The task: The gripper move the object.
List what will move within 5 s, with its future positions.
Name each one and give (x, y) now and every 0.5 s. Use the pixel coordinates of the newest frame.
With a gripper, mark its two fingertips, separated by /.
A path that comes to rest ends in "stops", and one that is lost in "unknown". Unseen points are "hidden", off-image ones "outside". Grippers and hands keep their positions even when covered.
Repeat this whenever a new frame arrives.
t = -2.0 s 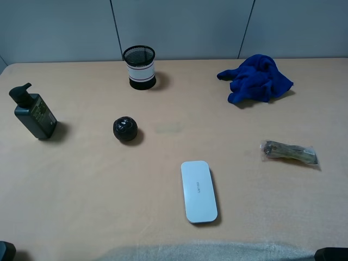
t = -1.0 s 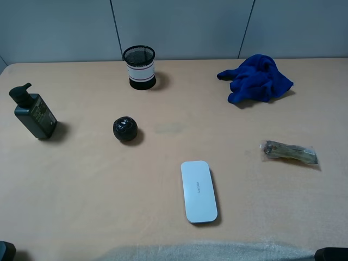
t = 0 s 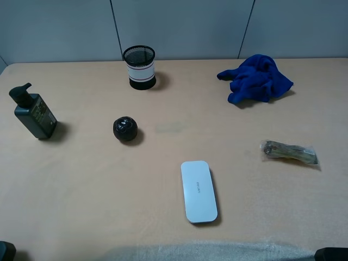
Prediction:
black robot gripper: outside outside outside outside (0, 99)/(29, 97) (0, 104)/(38, 101) (7, 110)/(49, 107) (16, 116)/(56, 112) (25, 116)/(50, 113) (28, 115)/(47, 114) (22, 110)/(42, 109)

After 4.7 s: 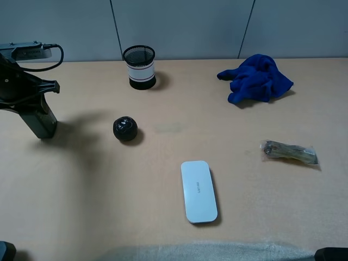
dark green pump bottle: (35, 113) (26, 105) (16, 97) (18, 81) (23, 62) (36, 52) (53, 48) (83, 44) (116, 39) (150, 36) (163, 51)
black robot gripper: (28, 115)/(47, 114) (18, 107)/(38, 105) (7, 98)/(28, 96) (8, 81)/(30, 80) (12, 62)/(36, 61) (27, 52)/(51, 51) (43, 48)/(68, 49) (72, 42)/(96, 44) (106, 38)/(129, 41) (139, 34)/(161, 38) (153, 50)/(172, 54)

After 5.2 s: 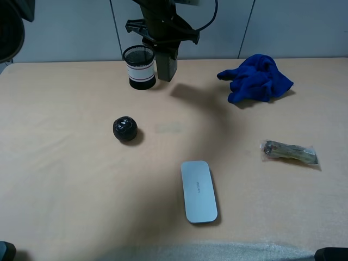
dark green pump bottle: (166, 57) (169, 64) (171, 68) (173, 70) stops
black robot gripper: (157, 55)/(176, 59) (159, 63)/(178, 68) (162, 67)/(179, 71) (162, 69)/(182, 73) (158, 67)/(188, 73) (158, 61)/(190, 68) (150, 53)/(185, 60) (142, 34)/(181, 41) (125, 13)/(170, 19) (67, 2)/(118, 13) outside

